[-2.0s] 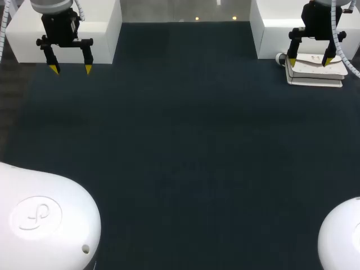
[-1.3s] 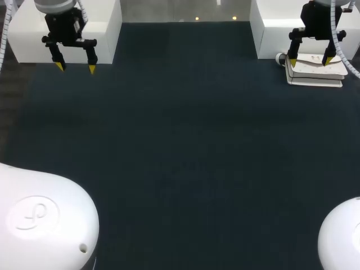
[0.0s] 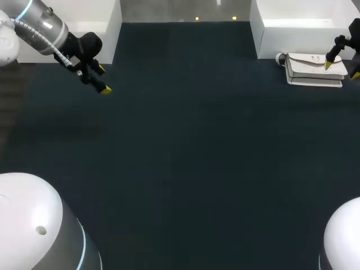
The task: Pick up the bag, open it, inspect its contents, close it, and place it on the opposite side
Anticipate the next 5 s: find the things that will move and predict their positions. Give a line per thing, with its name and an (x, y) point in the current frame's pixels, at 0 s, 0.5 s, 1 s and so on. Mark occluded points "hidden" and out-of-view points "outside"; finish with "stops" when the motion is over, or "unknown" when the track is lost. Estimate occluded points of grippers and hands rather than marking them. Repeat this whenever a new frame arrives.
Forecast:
white handbag: (315, 70) (315, 70) (315, 70) (315, 70) (315, 70) (315, 70) (315, 70) (314, 70) (311, 71) (303, 75) (288, 82)
robot's left gripper: (104, 80) (111, 80) (120, 80) stops
robot's right gripper: (341, 71) (347, 69) (351, 70) (355, 69) (354, 67) (348, 65) (345, 66) (343, 68) (342, 70) (332, 73) (317, 78)

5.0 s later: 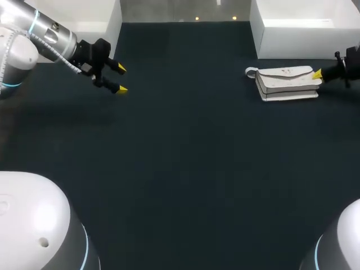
white handbag: (287, 83) (285, 84) (284, 85) (277, 88) (269, 92) (261, 97) (252, 98) (241, 98) (229, 98) (222, 99) (216, 100)
robot's right gripper: (316, 78) (314, 78) (313, 78) (306, 80) (298, 86) (290, 91) (280, 96) (270, 96) (257, 97) (249, 97) (243, 96)

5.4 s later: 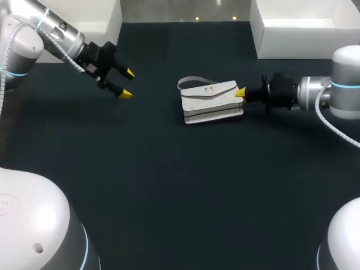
white handbag: (211, 101) (205, 101) (198, 101) (192, 101) (190, 101) (189, 101) stops
robot's left gripper: (129, 84) (130, 83) (130, 83) (130, 83) (130, 83) (130, 83) (130, 83) (130, 83) (130, 83) (130, 83) (136, 75)
robot's right gripper: (239, 96) (233, 95) (225, 97) (220, 99) (217, 99) (217, 99) (216, 99) (219, 98) (224, 91) (226, 90) (220, 89)

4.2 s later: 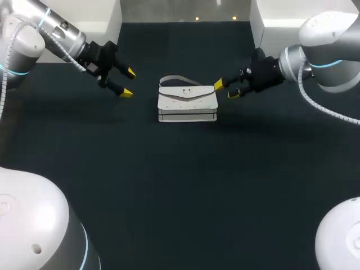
robot's left gripper: (130, 83) (133, 80) (138, 74) (140, 73) (147, 71) (152, 69) (156, 70) (161, 70) (163, 72) stops
robot's right gripper: (226, 91) (224, 89) (219, 92) (218, 93) (214, 95) (208, 101) (208, 103) (207, 106) (206, 105) stops

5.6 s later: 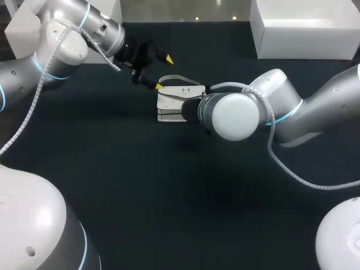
robot's left gripper: (165, 73) (169, 83) (171, 91) (174, 92) (176, 92) (178, 91) (177, 80) (174, 72) (174, 78) stops

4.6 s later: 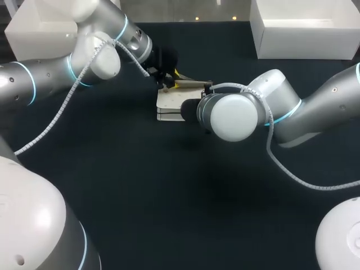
white handbag: (186, 100) (186, 99) (186, 97) (187, 92) (188, 87) (189, 83) (189, 80) (189, 76) (190, 74) stops
robot's left gripper: (176, 79) (176, 80) (176, 80) (175, 76) (178, 66) (179, 56) (177, 51) (178, 50) (178, 47) (178, 46) (178, 44)
robot's right gripper: (203, 106) (203, 106) (203, 106) (202, 103) (211, 92) (214, 77) (214, 69) (211, 62) (205, 63) (203, 67) (202, 74)

